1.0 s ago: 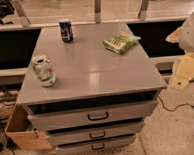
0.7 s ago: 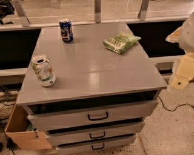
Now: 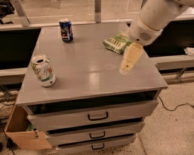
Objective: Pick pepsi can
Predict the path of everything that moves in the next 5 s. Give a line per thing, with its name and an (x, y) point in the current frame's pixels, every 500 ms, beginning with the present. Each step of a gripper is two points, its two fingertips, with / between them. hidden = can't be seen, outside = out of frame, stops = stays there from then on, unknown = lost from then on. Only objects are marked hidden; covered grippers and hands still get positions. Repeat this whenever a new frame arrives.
blue Pepsi can: (66, 31) (66, 31) (66, 31) (66, 31) (66, 31) (66, 31) (66, 31) (66, 31) (66, 31) (66, 28) (66, 25)
robot gripper: (123, 72)/(122, 34) (97, 64)/(104, 30) (89, 61)/(98, 28) (85, 58)/(95, 26) (78, 52)/(88, 22) (71, 46)/(78, 23) (64, 41)/(69, 24) (58, 37)/(64, 25) (59, 34)/(62, 28) (59, 31)/(61, 25) (59, 28)/(62, 22)

